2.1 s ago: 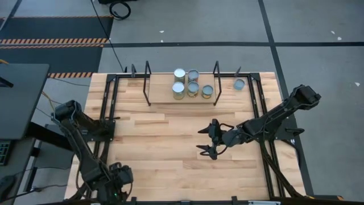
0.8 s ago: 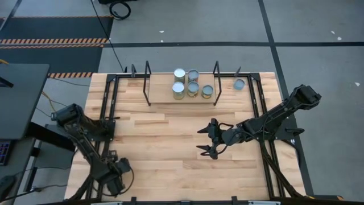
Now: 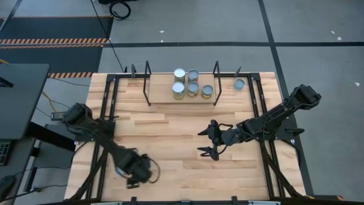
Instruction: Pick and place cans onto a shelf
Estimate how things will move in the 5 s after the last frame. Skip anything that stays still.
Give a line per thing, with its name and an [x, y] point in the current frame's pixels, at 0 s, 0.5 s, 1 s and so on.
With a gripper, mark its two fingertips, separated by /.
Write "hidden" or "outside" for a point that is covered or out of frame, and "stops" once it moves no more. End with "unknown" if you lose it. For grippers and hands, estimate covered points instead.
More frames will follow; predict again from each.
short can with red-orange label: [121, 169] [121, 169] [126, 166] [150, 155] [177, 149] [183, 147] [184, 147] hidden [207, 77] [206, 73] [206, 73]
robot's left gripper: [134, 165]/[135, 179] [107, 169]/[110, 181] [112, 165]/[114, 172] [144, 156]/[145, 159] [173, 146]/[173, 149] [169, 134]/[171, 140] [165, 128]/[168, 135] [164, 128]/[167, 134] [162, 122]/[167, 128] [163, 115]/[168, 120] [163, 115]/[167, 121]
robot's right gripper: [197, 149]/[198, 135] [197, 148]/[198, 134] [197, 148]/[198, 134] [197, 148]/[198, 135] [194, 151]/[194, 137] [186, 154]/[182, 139] [183, 154]/[180, 140] [185, 152]/[183, 141] [202, 99]/[203, 87] [203, 76]/[204, 65] [203, 79]/[204, 70]

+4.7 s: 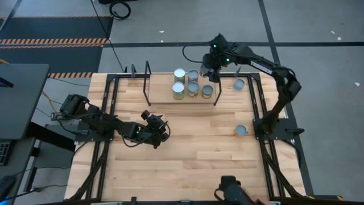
short can with red-orange label: [205, 71] [206, 75] [206, 78] stops
flat can with orange label: [241, 131] [241, 131] [241, 131] [241, 131] [241, 131] hidden hidden hidden hidden [225, 136] [206, 136]
robot's left gripper: [163, 115]/[168, 121] [163, 115]/[167, 121] [163, 116]/[167, 121] [163, 116]/[167, 121] [163, 116]/[167, 121] [167, 117]/[171, 123] [170, 121]/[174, 127] [172, 126]/[175, 133] [172, 126]/[175, 133] [173, 128]/[176, 135] [175, 130]/[178, 139]
robot's right gripper: [203, 76]/[203, 66] [205, 80]/[206, 71] [205, 82]/[205, 73] [205, 83]/[206, 73] [206, 80]/[206, 68] [214, 91]/[215, 78] [232, 131]/[235, 120] [241, 131]/[244, 128] [227, 135]/[228, 135] [228, 136]/[228, 136] [214, 139]/[214, 139]

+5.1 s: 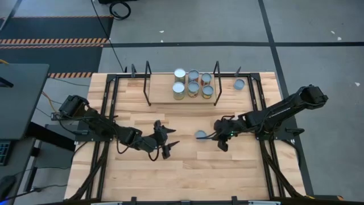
flat can with orange label: [201, 136] [197, 138] [193, 141] [191, 143] [191, 143] [191, 144] hidden hidden hidden hidden hidden
robot's left gripper: [176, 131]/[180, 141] [179, 135]/[181, 146] [182, 137]/[184, 149] [194, 135]/[196, 147] [193, 136]/[196, 147] [193, 136]/[196, 147] [190, 139]/[192, 150] [188, 140]/[190, 152] [190, 141]/[192, 151] [189, 140]/[191, 153] [188, 140]/[190, 153]
robot's right gripper: [212, 139]/[212, 139] [205, 132]/[205, 132] [195, 137]/[195, 137] [205, 133]/[205, 133] [205, 133]/[205, 133] [206, 134]/[206, 134] stops

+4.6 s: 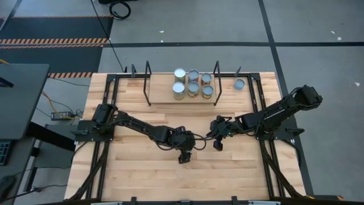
robot's left gripper: [189, 140]/[191, 153] [187, 140]/[189, 153] [186, 140]/[188, 150] [163, 104]/[166, 115] [161, 86]/[162, 96] [163, 89]/[164, 98] [163, 87]/[163, 97] [163, 86]/[163, 96] [162, 86]/[163, 97] [161, 83]/[162, 95] [157, 76]/[162, 88]
robot's right gripper: [207, 136]/[207, 136] [207, 137]/[207, 137] [207, 137]/[207, 137] [208, 138]/[208, 138] [208, 138]/[208, 138] [208, 137]/[208, 136] [209, 131]/[209, 131] [208, 126]/[208, 124] [208, 126]/[208, 124] [208, 125]/[208, 123] [226, 102]/[228, 97]

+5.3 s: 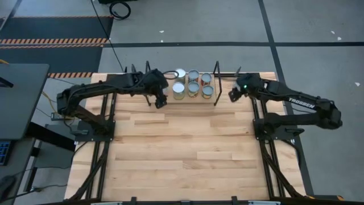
robot's left gripper: [162, 83]/[167, 95] [169, 86]/[173, 99] [166, 95]/[170, 108] [168, 97]/[171, 110] [168, 98]/[171, 111] stops
robot's right gripper: [232, 90]/[240, 85] [232, 79]/[242, 83] [233, 82]/[241, 88] [235, 80]/[244, 85] [235, 81]/[244, 86] [234, 79]/[244, 85] [235, 81]/[245, 87] [237, 82]/[245, 89] [239, 83]/[248, 90] [240, 86]/[248, 93] [242, 89]/[246, 92]

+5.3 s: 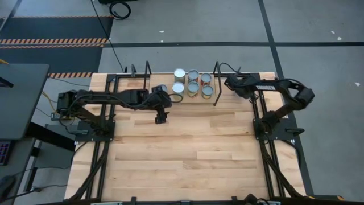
flat silver can: hidden [234, 109] [213, 132] [199, 142] [197, 143] [197, 145] [197, 145] hidden hidden hidden [204, 142]
robot's left gripper: [167, 99]/[169, 112] [166, 96]/[169, 109] [179, 118]/[179, 132] [188, 135]/[188, 149] [191, 137]/[190, 151] [197, 135]/[195, 148] [200, 136]/[197, 149] [199, 138]/[196, 150] [194, 136]/[192, 149] [194, 134]/[192, 146] [198, 131]/[197, 144]
robot's right gripper: [242, 91]/[243, 92] [239, 105]/[240, 105] [215, 126]/[215, 125] [198, 136]/[198, 136] [198, 141]/[198, 136] [223, 132]/[226, 121] [227, 132]/[230, 120] [225, 134]/[229, 123] [224, 134]/[229, 123] [224, 137]/[227, 125] [223, 139]/[225, 127]

